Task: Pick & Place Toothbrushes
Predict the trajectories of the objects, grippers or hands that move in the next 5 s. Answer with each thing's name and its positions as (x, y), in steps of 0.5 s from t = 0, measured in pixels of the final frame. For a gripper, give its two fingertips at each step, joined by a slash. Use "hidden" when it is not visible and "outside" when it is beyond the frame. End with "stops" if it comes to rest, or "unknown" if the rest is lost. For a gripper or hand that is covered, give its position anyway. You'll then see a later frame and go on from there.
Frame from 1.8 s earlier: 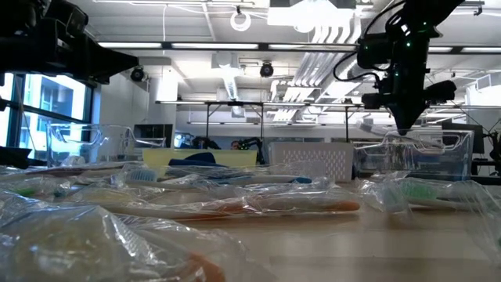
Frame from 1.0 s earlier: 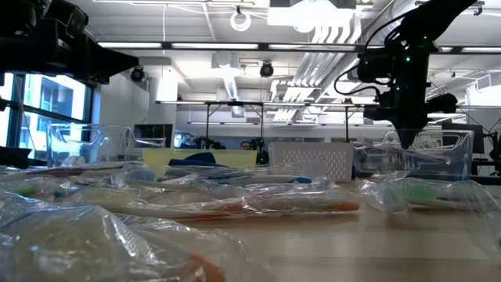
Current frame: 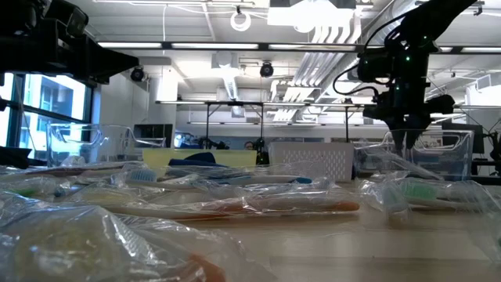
robot's left gripper: (139, 62)/(139, 62) (139, 62)/(139, 62) (139, 62)/(139, 62) (139, 62)/(139, 62) (139, 62)/(139, 62) (139, 63)/(139, 63) (139, 65)/(138, 65) (139, 65)/(138, 65) (139, 67)/(138, 66) (138, 70)/(138, 70) (138, 73)/(138, 72)
robot's right gripper: (401, 146)/(410, 145) (389, 119)/(394, 119) (363, 91)/(363, 91) (335, 49)/(335, 49) (373, 67)/(373, 67) (420, 94)/(420, 94) (474, 118)/(474, 118) outside outside outside outside

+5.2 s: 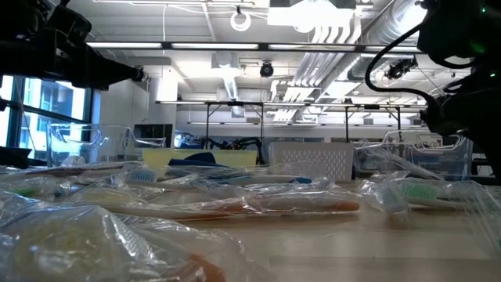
wrapped green toothbrush: (484, 199) (484, 199) (484, 199) (479, 168) (467, 147) (456, 142) (416, 123) (335, 73) (315, 56) (309, 37) (294, 55)
robot's right gripper: outside outside outside (464, 163)/(465, 164) (436, 139)/(437, 140) (426, 134)/(427, 135) (381, 109)/(382, 110) (323, 55)/(324, 56) (317, 42)/(317, 43) (314, 25)/(314, 27) (292, 33)/(293, 34)

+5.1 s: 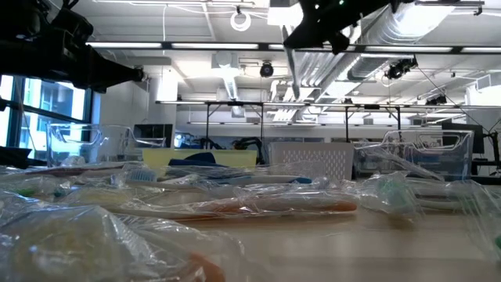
wrapped green toothbrush: (290, 60) (295, 93) (303, 117) (306, 127) (307, 134) (308, 143) (308, 150) hidden hidden hidden hidden
robot's right gripper: (288, 44)/(289, 45) (291, 82)/(291, 82) (294, 109)/(295, 108) (301, 118)/(301, 117) (302, 130)/(302, 130) (301, 143)/(302, 142) (300, 137)/(304, 134) (289, 79)/(293, 80) (283, 27)/(283, 27) (285, 1)/(285, 1) (372, 54)/(372, 54)

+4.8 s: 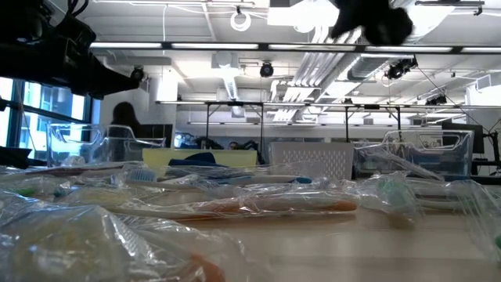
robot's right gripper: (335, 36)/(335, 36) (379, 51)/(379, 51) (385, 49)/(385, 49) (432, 64)/(432, 64) outside outside outside outside outside outside outside

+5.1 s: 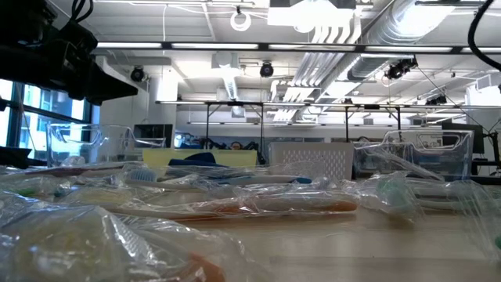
wrapped white and orange toothbrush: hidden hidden hidden hidden hidden hidden (492, 133) (430, 109) (341, 76) (311, 60) (299, 36)
robot's left gripper: (137, 92)/(136, 91) (137, 92)/(136, 91) (137, 92)/(136, 91) (137, 92)/(136, 91) (137, 92)/(136, 91) (138, 88)/(137, 88) (141, 60)/(141, 59) (143, 50)/(142, 49) (171, 52)/(171, 51) (208, 45)/(208, 45) (215, 42)/(215, 42)
robot's right gripper: outside outside outside outside outside outside outside (403, 100)/(403, 100) (335, 68)/(335, 68) (311, 55)/(311, 56) (303, 36)/(303, 36)

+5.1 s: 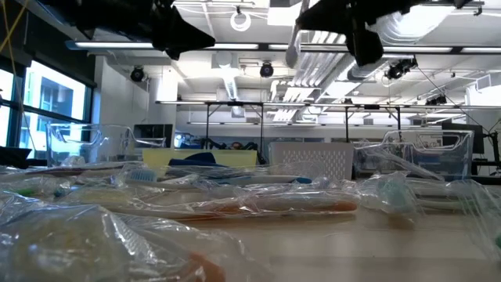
wrapped white and orange toothbrush: (297, 31) (287, 36) (277, 43) (273, 41) (270, 35) (270, 35) (272, 38) stops
robot's left gripper: (215, 42)/(215, 42) (217, 35)/(217, 34) (218, 32)/(217, 28) (222, 21)/(219, 12) (231, 16)/(228, 6) outside outside (270, 5)/outside outside outside outside
robot's right gripper: (299, 23)/(299, 24) (291, 29)/(292, 29) (279, 39)/(279, 39) (278, 31)/(278, 31) (275, 19)/(275, 19) (274, 17)/(275, 18) (277, 30)/(277, 30) (277, 17)/(277, 17) stops

